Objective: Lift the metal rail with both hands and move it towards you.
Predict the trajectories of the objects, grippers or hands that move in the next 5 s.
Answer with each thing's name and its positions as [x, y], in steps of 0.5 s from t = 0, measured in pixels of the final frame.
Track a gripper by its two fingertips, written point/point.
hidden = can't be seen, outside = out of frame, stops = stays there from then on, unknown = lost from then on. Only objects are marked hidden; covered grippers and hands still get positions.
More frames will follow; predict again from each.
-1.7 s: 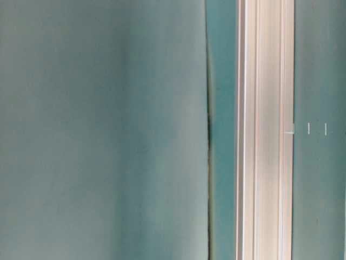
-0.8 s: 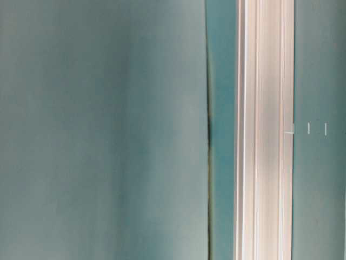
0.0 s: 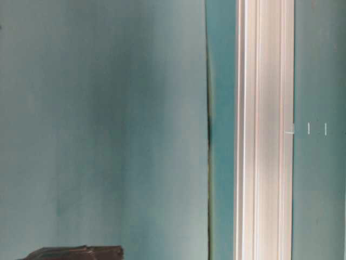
silver metal rail: [264, 130] [264, 130] [264, 130] [264, 130] [264, 130] [264, 130] [264, 130] [264, 130] [264, 130] [253, 130] [161, 127]
left gripper: [123, 252]/[132, 259] [140, 247]/[153, 259] [163, 243]/[179, 259] [192, 242]/[213, 259] [217, 239]/[241, 256] [240, 237]/[267, 253] [253, 238]/[280, 253] [259, 243]/[282, 254] [264, 247]/[284, 255] [249, 248]/[267, 256] outside
right gripper: outside outside [171, 11]/[188, 1] [199, 17]/[219, 2] [221, 12]/[243, 1] [244, 8]/[269, 0] [258, 9]/[283, 0] [262, 7]/[285, 0] [267, 5]/[287, 0] [260, 4]/[278, 0] outside

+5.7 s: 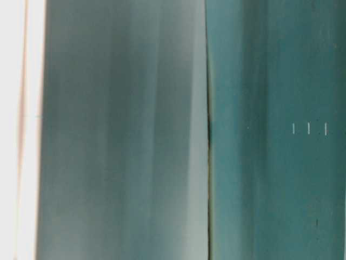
silver metal rail: [12, 122] hidden [8, 122] [92, 124] [181, 127] [248, 129] [282, 129] [298, 131] [304, 131] stops

